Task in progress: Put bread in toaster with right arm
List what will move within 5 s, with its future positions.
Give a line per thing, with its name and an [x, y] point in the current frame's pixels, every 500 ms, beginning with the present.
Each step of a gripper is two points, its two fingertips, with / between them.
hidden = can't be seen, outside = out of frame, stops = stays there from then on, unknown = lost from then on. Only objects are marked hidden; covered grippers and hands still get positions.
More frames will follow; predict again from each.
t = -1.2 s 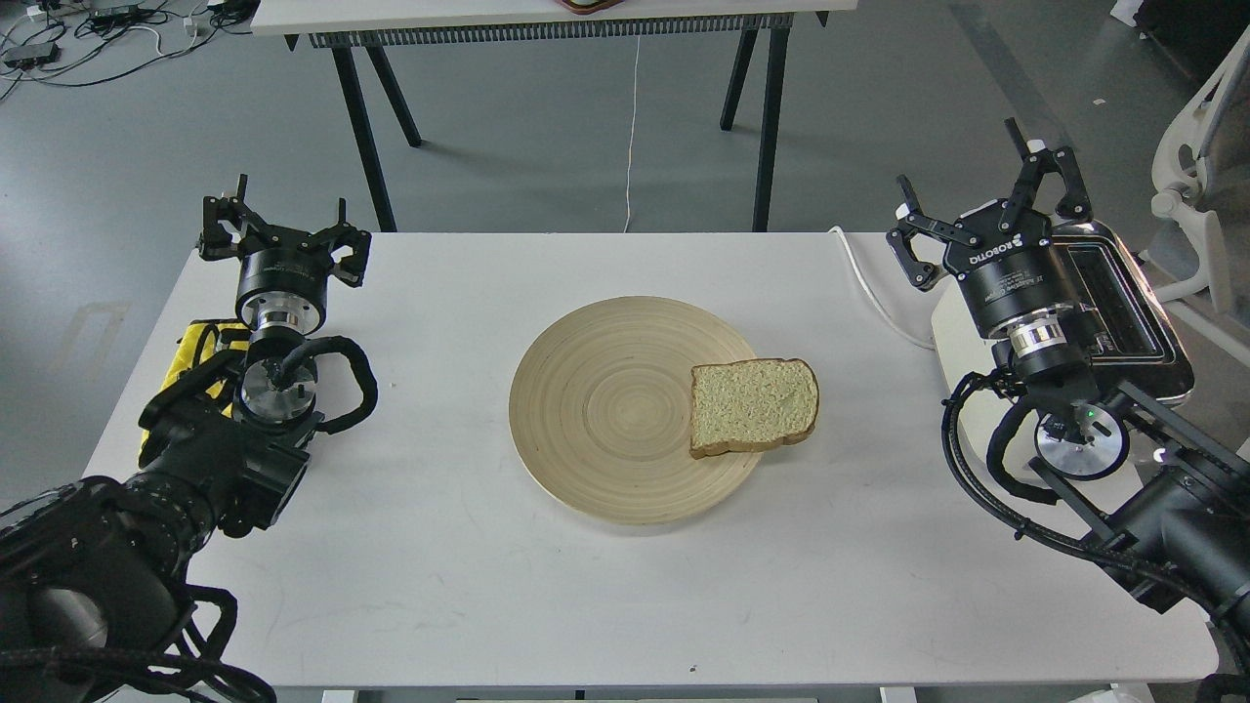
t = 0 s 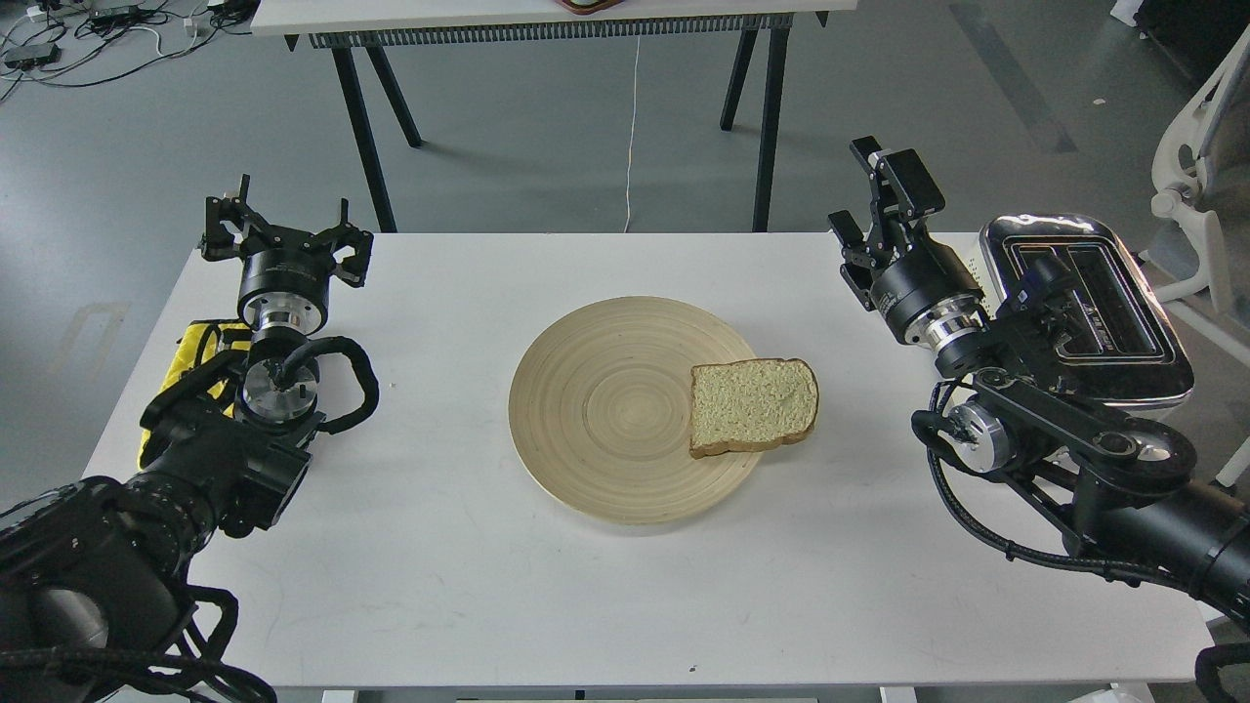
slice of bread: [754, 406] [754, 406] [754, 406] [754, 406] [754, 406] [754, 406] [754, 406] [753, 403] [759, 387] [779, 324] [837, 191]
robot's right gripper: [860, 141]/[836, 208] [836, 246]/[839, 300] [858, 308]/[865, 361] [819, 365]/[833, 414] [794, 381]/[805, 415] [791, 386]/[800, 413] [789, 385]/[794, 402] [792, 389]/[796, 399] [801, 370]/[804, 380] [819, 304]/[821, 315] [889, 162]/[889, 174]

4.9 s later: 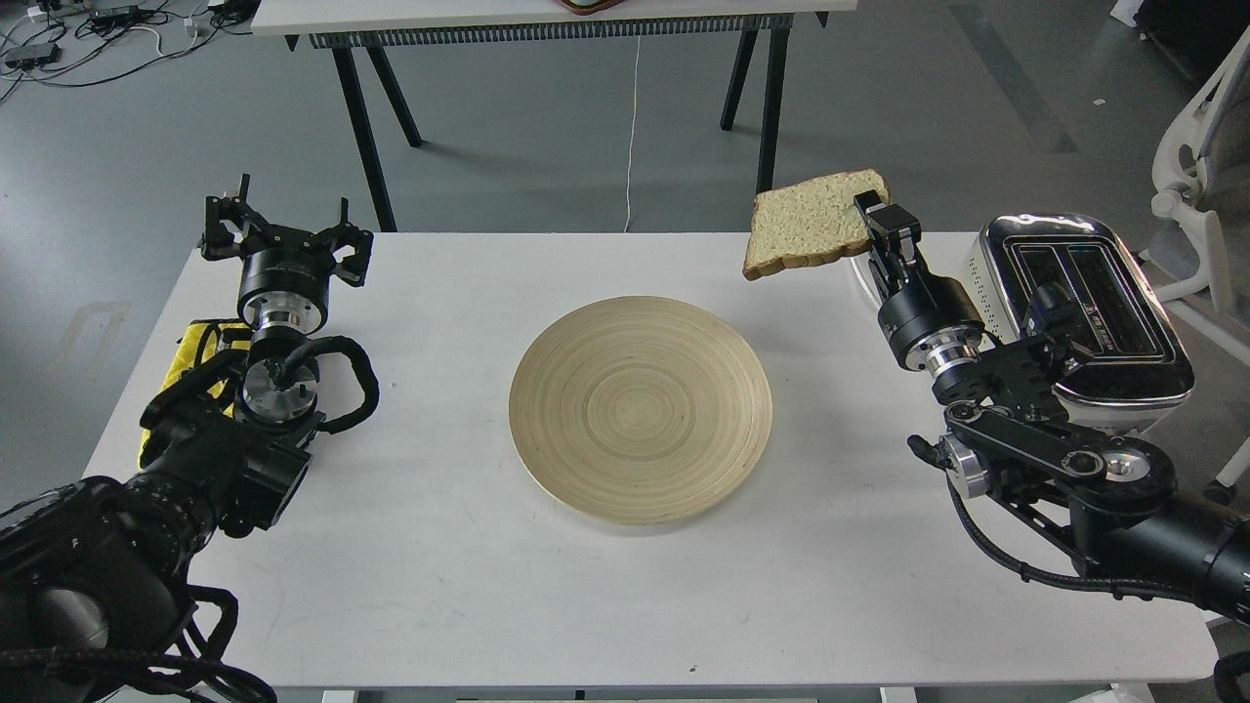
slice of bread: [814, 223] [1004, 155] [1186, 139] [1174, 187] [1162, 236] [1142, 249] [1119, 268] [1107, 278] [1090, 287] [1074, 295] [1074, 295]
robot's right gripper: [864, 194]/[865, 206] [1121, 51]/[1120, 66] outside [1219, 176]/[1232, 182] [1208, 198]/[1222, 204] [1169, 218]/[1182, 223] [1154, 235]/[1167, 241] [1148, 243]/[1166, 250] [1121, 245]/[1168, 264] [1102, 175]/[1137, 214] [947, 141]/[938, 208]

